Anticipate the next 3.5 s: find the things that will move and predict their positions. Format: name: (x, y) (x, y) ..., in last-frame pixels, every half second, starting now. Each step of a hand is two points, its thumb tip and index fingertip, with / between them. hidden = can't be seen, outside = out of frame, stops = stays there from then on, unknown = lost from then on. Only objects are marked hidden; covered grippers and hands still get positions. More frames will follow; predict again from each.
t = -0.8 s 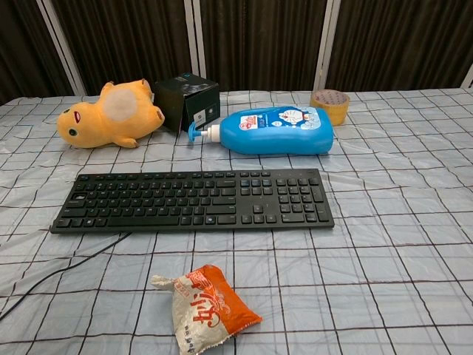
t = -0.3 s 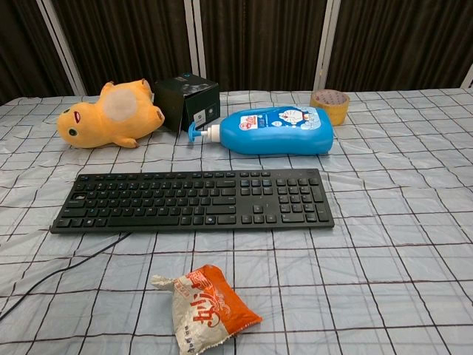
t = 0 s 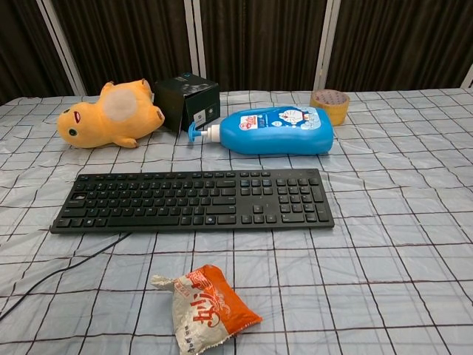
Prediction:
left robot hand: outside (0, 133)/(10, 106) (51, 178)/(97, 152) (90, 213)/(149, 187) (107, 226)/(161, 202) (109, 226)/(163, 203) (112, 229)/(163, 206) (111, 220)/(163, 194)

